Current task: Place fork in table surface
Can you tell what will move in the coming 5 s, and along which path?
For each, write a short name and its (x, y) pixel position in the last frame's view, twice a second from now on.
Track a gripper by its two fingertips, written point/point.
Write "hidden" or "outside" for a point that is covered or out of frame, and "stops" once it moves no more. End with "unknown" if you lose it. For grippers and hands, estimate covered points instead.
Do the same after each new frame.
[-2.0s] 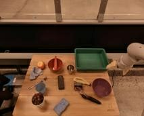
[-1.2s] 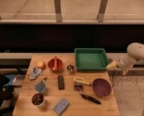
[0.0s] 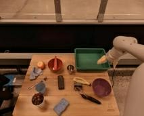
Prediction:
robot's right gripper: (100, 63)/(114, 66) (85, 61)/(99, 61) (72, 64)/(86, 61) (72, 64)/(86, 61) (65, 65)/(78, 60) (47, 68)/(59, 60) (38, 71)/(50, 62) (37, 73)/(50, 64) (38, 78)/(50, 70) (38, 80)/(51, 73) (38, 82)/(50, 76)

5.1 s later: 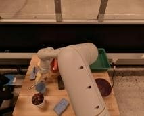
metal fork: (38, 83) (38, 83) (34, 86) (34, 86) (36, 82) (39, 79) (41, 77) (46, 75) (52, 78) (52, 77) (52, 77)
black rectangular eraser: (61, 82) (61, 82) (61, 82) (61, 82) (61, 82) (61, 82) (61, 82) (61, 83) (61, 86) stops
robot's right gripper: (38, 82)/(50, 76) (39, 82)/(49, 77) (42, 81)/(45, 79) (44, 80)/(44, 80) (44, 76)/(45, 75) (44, 71)/(45, 71) (46, 69)/(47, 69) (46, 66)/(47, 66) (45, 64)/(45, 64) (44, 65)/(46, 64) (42, 69)/(51, 64)

